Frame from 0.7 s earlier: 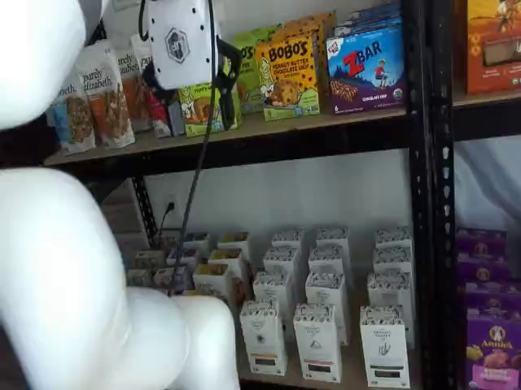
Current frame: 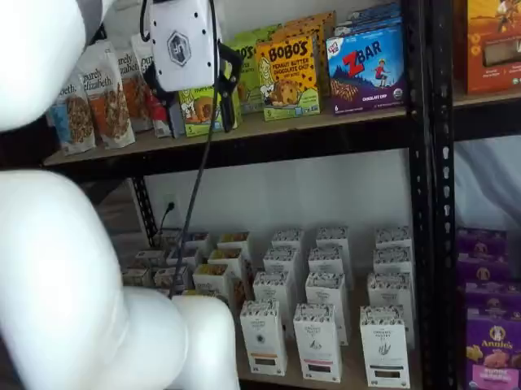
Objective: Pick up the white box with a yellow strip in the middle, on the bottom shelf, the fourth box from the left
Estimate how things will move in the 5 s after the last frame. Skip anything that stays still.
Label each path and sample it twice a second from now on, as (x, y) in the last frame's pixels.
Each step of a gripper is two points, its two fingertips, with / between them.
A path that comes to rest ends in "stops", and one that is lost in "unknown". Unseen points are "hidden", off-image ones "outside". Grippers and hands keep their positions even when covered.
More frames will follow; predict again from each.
gripper: (178, 125)/(226, 121) (191, 139)/(237, 134) (207, 166)/(250, 161) (215, 192)/(256, 189) (218, 209)/(256, 207) (214, 223)/(249, 222) (211, 237)/(245, 238) (212, 256)/(245, 257) (215, 273)/(246, 274) (223, 285)/(253, 286) (231, 292)/(261, 293)

